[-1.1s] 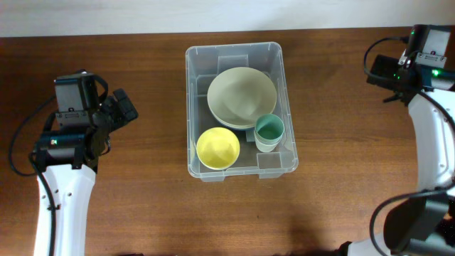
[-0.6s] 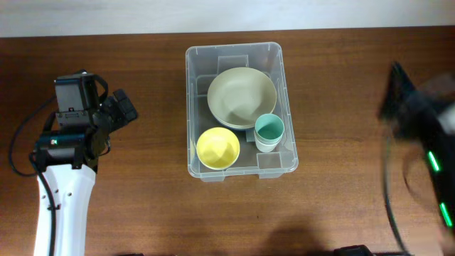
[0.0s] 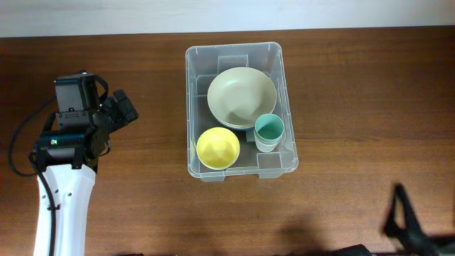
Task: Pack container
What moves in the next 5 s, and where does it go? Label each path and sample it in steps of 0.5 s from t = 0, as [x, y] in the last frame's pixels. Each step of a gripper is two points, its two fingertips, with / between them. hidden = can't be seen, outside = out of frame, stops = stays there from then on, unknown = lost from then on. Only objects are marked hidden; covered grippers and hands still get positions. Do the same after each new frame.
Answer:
robot's left gripper: [87, 120]/[124, 101] [87, 120]/[124, 101] [87, 120]/[124, 101] [87, 120]/[124, 101] [87, 120]/[124, 101] [87, 120]/[124, 101] [87, 120]/[124, 101] [81, 122]/[120, 103] [60, 229]/[107, 210] [77, 204]/[119, 191] [100, 163]/[136, 155]
robot's right gripper: [394, 176]/[449, 172] [341, 141]/[386, 140] [328, 147]/[369, 147] [322, 151]/[360, 151] [321, 154]/[359, 155] stops

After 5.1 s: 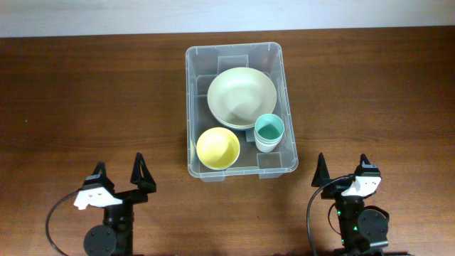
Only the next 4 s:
robot's left gripper: [102, 163]/[139, 155] [106, 164]/[147, 159] stops

